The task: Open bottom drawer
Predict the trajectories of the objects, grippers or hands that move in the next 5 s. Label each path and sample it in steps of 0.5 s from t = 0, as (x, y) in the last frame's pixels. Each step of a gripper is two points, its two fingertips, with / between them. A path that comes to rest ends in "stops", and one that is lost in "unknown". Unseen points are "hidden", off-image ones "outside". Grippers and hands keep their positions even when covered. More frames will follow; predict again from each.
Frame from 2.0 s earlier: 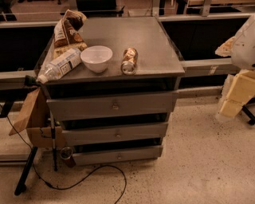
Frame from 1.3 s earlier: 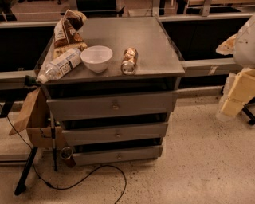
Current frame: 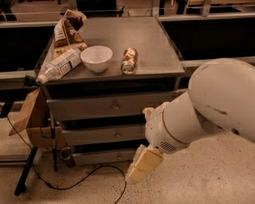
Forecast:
white robot gripper with yellow fingers: (144, 111)/(130, 181) (140, 110)/(127, 177) (134, 116)/(126, 169) (139, 129)/(131, 170) (146, 137)/(138, 170) (148, 139)/(142, 170) (147, 139)/(143, 171) (142, 142)/(138, 171) (137, 145)/(133, 171) stops

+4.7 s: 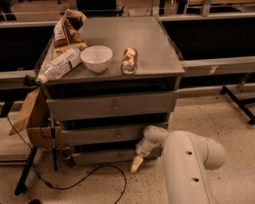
gray drawer with round knob: (118, 153) (118, 153) (118, 153) (118, 153) (118, 154) (118, 155) (118, 156) (118, 157) stops
white robot gripper with yellow fingers: (136, 145)/(133, 171) (135, 145)/(132, 172) (135, 145)/(131, 171) (135, 146)/(131, 167) (134, 149)/(132, 161) (133, 152)/(133, 157) (133, 153)/(133, 159) (134, 156)/(133, 163) (134, 157)/(133, 168) (135, 158)/(133, 174) (137, 158)/(136, 182)

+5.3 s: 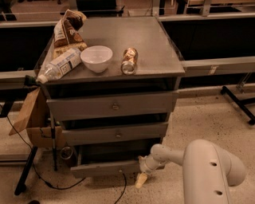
gray drawer with round knob: (118, 159) (118, 159) (119, 160) (119, 162) (119, 163) stops
white robot gripper with yellow fingers: (139, 157)/(137, 187) (139, 158)/(134, 183) (138, 161)/(135, 176) (137, 164)/(136, 172) (137, 167)/(137, 173) (137, 167)/(137, 173) (137, 167)/(136, 173) (138, 166)/(137, 187) (142, 165)/(142, 197) (143, 166)/(143, 200) (143, 168)/(142, 199)

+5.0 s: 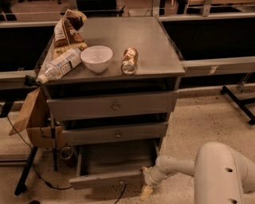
white robot gripper with yellow fingers: (143, 168)/(142, 199) (143, 170)/(140, 191) (142, 175)/(141, 183) (141, 177)/(141, 185) (141, 177)/(141, 185) (141, 177)/(141, 187) (141, 177)/(141, 194) (142, 172)/(145, 202) (142, 174)/(143, 202) (142, 176)/(142, 202) (141, 176)/(141, 201)

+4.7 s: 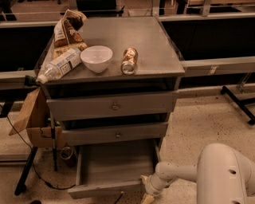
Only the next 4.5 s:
white robot gripper with yellow fingers: (141, 177)/(141, 202) (141, 176)/(141, 200) (141, 176)/(140, 195) (141, 176)/(141, 194) (141, 177)/(141, 193) (141, 177)/(141, 191) (141, 178)/(141, 190) (141, 178)/(141, 188) (139, 173)/(141, 196) (138, 169)/(141, 202)

